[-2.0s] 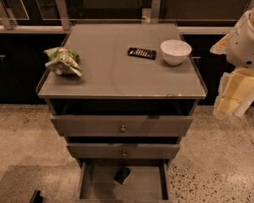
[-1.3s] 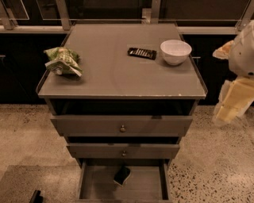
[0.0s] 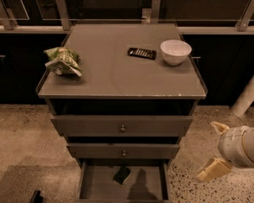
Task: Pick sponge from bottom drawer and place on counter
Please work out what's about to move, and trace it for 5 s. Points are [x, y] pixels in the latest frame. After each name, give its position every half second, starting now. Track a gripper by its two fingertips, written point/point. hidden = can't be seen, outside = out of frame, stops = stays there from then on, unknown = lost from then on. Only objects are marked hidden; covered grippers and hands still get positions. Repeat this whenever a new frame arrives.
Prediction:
robot gripper: [211, 123]/[197, 180] [208, 152]/[189, 197] [194, 172]/[178, 201] [188, 170]/[170, 201] [182, 169]/[163, 201] [172, 162]/[151, 198] [167, 159]/[147, 193] [165, 159]/[144, 194] [156, 157]/[135, 192] [154, 159]/[133, 192] [150, 163]/[128, 193]

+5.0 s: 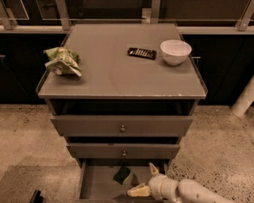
robot gripper: [150, 163]/[128, 193] [146, 165]/[125, 194] [142, 167]/[121, 195] [138, 167]/[118, 195] [133, 165]/[115, 190] [133, 164]/[114, 189] [132, 165]/[113, 189] [129, 165]/[111, 189] [127, 166]/[111, 188] [125, 168]/[111, 185] [125, 168]/[111, 185]

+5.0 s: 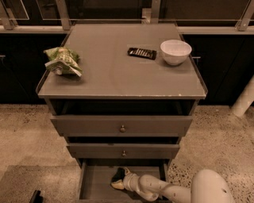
green and yellow sponge: [119, 176] [121, 176] [126, 175] [129, 178] [126, 178] [122, 178] [120, 176] [120, 171] [119, 156] [119, 148] [120, 139]
robot gripper: [125, 168]/[111, 185] [126, 168]/[113, 185] [131, 167]/[117, 184] [134, 170]/[120, 187] [130, 168]/[116, 189] [125, 166]/[113, 191] [122, 162]/[112, 192] [121, 157]/[113, 187] [117, 141]/[113, 172] [117, 132]/[115, 165] [116, 122]/[117, 158]

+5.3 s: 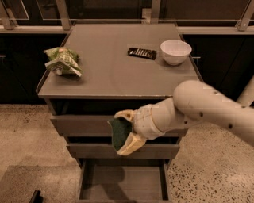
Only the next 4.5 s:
green and yellow sponge: [120, 133] [127, 104] [129, 88] [129, 85] [130, 80] [132, 74] [133, 72] [133, 72] [135, 77] [136, 82]
robot gripper: [115, 116]/[118, 153] [120, 85]/[127, 126] [121, 67]/[130, 112] [121, 65]/[130, 108] [123, 63]/[132, 101] [126, 60]/[135, 92] [127, 57]/[135, 89] [127, 57]/[135, 89] [128, 53]/[140, 92] [128, 48]/[146, 95]

